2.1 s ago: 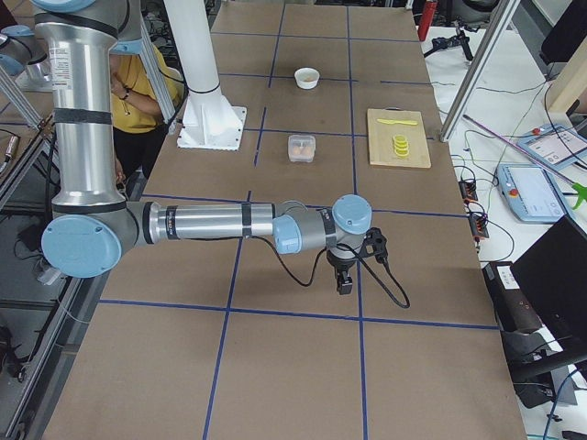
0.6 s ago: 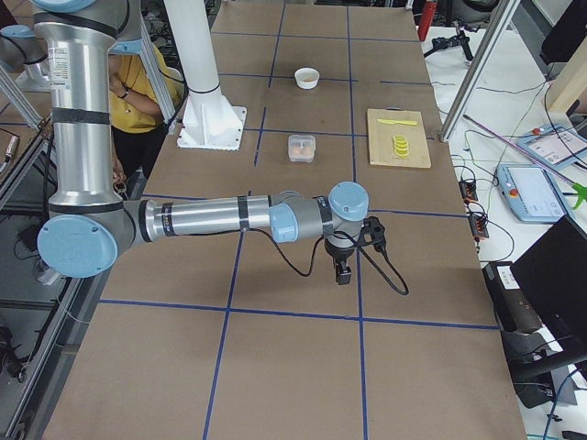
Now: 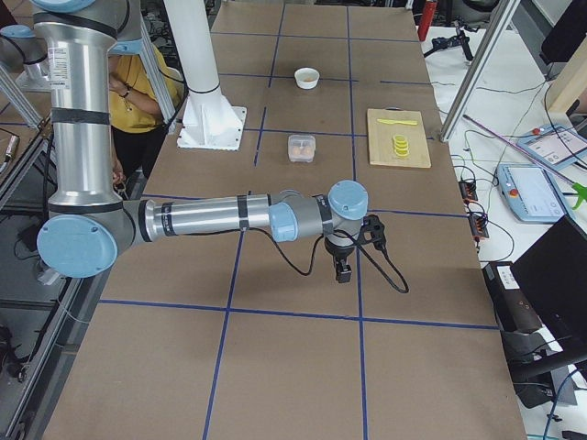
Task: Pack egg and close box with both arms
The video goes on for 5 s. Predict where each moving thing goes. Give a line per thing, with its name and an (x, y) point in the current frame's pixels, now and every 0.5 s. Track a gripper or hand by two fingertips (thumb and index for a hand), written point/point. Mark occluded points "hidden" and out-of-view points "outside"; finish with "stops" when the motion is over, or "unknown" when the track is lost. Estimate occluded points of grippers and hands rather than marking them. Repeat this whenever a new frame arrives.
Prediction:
robot's left gripper: outside/(337, 4) (342, 13)/(336, 19) (331, 32)/(328, 37) (319, 47)/(321, 51) (309, 61)/(312, 65) (304, 71)/(307, 75) (306, 74)/(309, 78) (305, 78)/(308, 82) (304, 78)/(307, 82) stops

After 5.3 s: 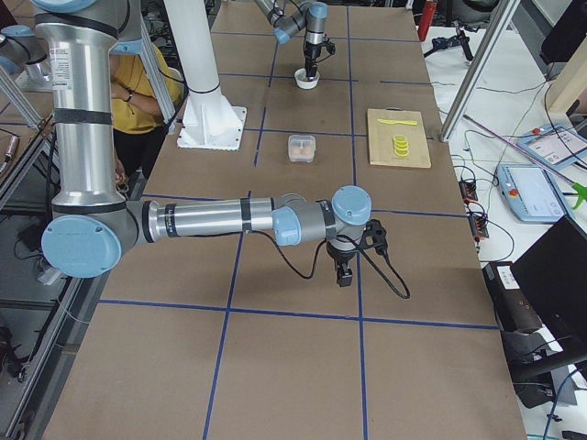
brown egg: hidden (307, 71) (317, 81) (312, 102) (303, 124) (302, 130) (301, 135) (300, 140) (297, 142) hidden hidden
hand on the left: (127, 178)/(123, 185) (127, 178)/(123, 185) (127, 178)/(123, 185) (127, 178)/(123, 185) (127, 178)/(123, 185) outside outside outside outside outside (95, 180)/(91, 186)
hand on the right: (108, 84)/(103, 89) (108, 86)/(103, 91) (108, 99)/(104, 108) (109, 111)/(105, 119) (110, 121)/(107, 129) (112, 132)/(109, 140) (114, 143)/(111, 151) (116, 154)/(113, 162) (118, 157)/(115, 165) (115, 160)/(112, 167) (113, 163)/(109, 170)
robot's left gripper: (306, 82)/(308, 85) (304, 74)/(305, 76) (312, 79)/(314, 81) (311, 106)/(312, 108) (301, 125)/(302, 127) (300, 130)/(300, 133) (300, 132)/(300, 134) (300, 128)/(300, 132) (308, 118)/(310, 121) (323, 89)/(323, 91) (333, 78)/(333, 80)
robot's right gripper: (333, 252)/(340, 281) (333, 252)/(340, 280) (334, 251)/(341, 280) (334, 251)/(341, 280) (333, 251)/(340, 280) (333, 251)/(340, 280) (333, 252)/(340, 280) (332, 251)/(340, 279) (330, 233)/(337, 259) (322, 197)/(322, 220) (300, 152)/(298, 173)

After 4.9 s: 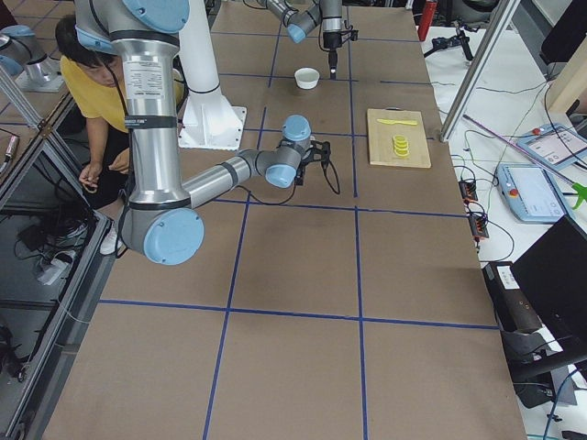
robot's left gripper: (332, 79)/(331, 81) (335, 75)/(335, 78) (337, 71)/(337, 74) (335, 60)/(332, 63) (339, 29)/(332, 34) outside/(336, 0) outside outside outside outside/(325, 1) outside/(321, 0)
robot's right gripper: (303, 162)/(301, 184) (297, 122)/(294, 141) (298, 114)/(294, 132) (304, 140)/(300, 158) (317, 173)/(315, 194) (326, 207)/(326, 233) (316, 233)/(319, 262) (317, 239)/(320, 269) (326, 244)/(327, 273) stops

